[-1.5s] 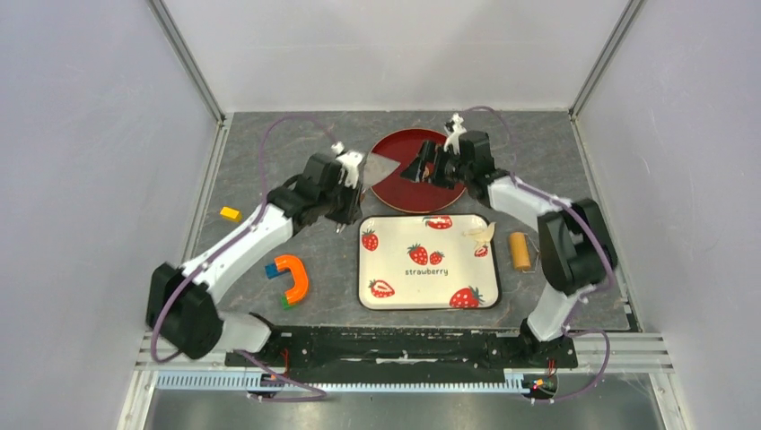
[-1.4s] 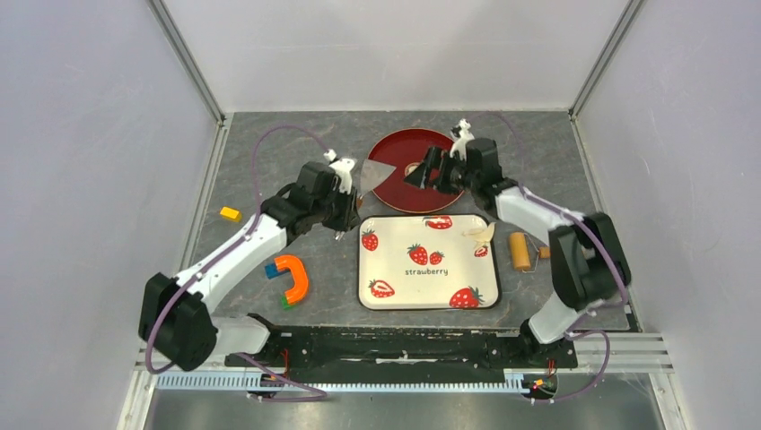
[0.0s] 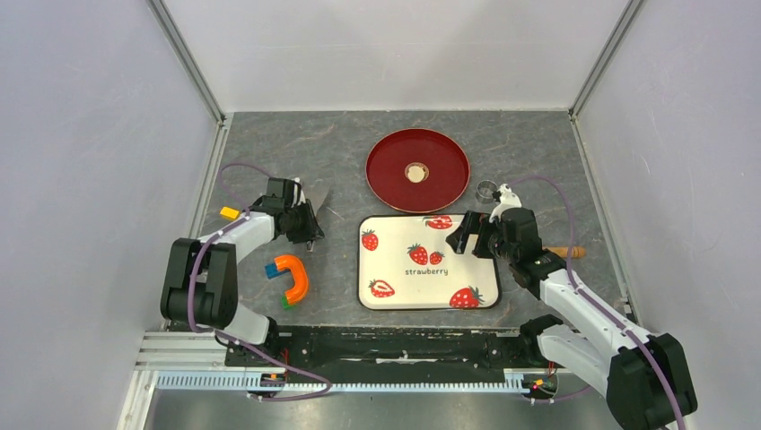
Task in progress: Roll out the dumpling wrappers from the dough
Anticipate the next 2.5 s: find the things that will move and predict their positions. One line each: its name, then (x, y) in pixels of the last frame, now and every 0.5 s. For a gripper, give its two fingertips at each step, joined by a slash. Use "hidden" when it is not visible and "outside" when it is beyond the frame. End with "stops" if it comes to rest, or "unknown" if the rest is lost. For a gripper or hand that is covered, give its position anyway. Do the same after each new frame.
robot's left gripper: (315, 237)/(321, 235) (305, 232)/(326, 226) (302, 213)/(322, 210) (286, 211)/(308, 211) (272, 222)/(300, 219) (274, 211)/(301, 209)
robot's right gripper: (448, 238)/(476, 240) (448, 237)/(476, 239) (449, 237)/(478, 239) (474, 220)/(509, 219) (505, 243)/(541, 244) (515, 209)/(551, 214)

